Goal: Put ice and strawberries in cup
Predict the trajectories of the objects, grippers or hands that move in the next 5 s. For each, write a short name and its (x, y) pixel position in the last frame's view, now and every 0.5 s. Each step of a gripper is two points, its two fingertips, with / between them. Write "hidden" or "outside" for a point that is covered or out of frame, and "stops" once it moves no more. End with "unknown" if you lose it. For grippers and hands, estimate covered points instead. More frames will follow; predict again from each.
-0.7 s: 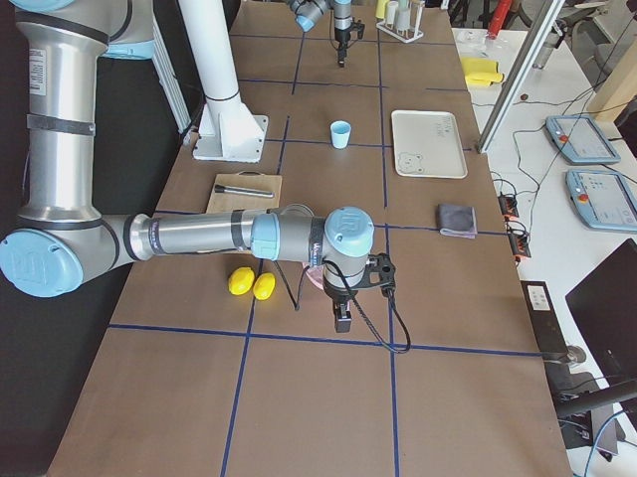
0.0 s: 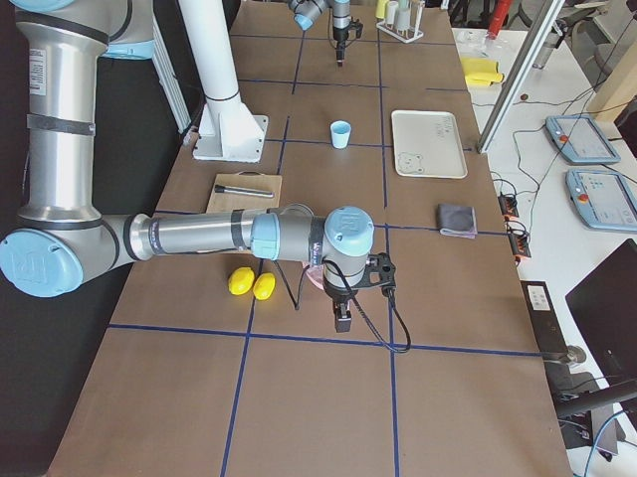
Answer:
small red strawberry: (340, 64) (341, 59) (342, 54) (338, 58) (333, 64) (332, 78) (336, 93) (340, 105) (345, 117) hidden hidden
robot's left gripper: (342, 58)/(339, 67) (341, 62)/(340, 65) (343, 54)/(342, 57) (346, 43)/(345, 46) (339, 56)/(337, 60) (332, 78)/(329, 83) (340, 98)/(339, 103) (346, 111)/(346, 116) (348, 112)/(347, 121) (348, 106)/(346, 120) (357, 82)/(350, 94)

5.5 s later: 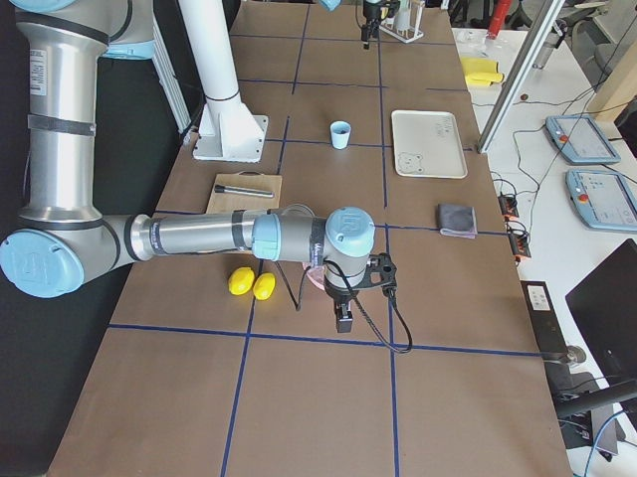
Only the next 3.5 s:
robot's left gripper: (373, 41)/(365, 51) (373, 16)/(365, 25) (356, 3)/(352, 11) outside/(352, 2) stops

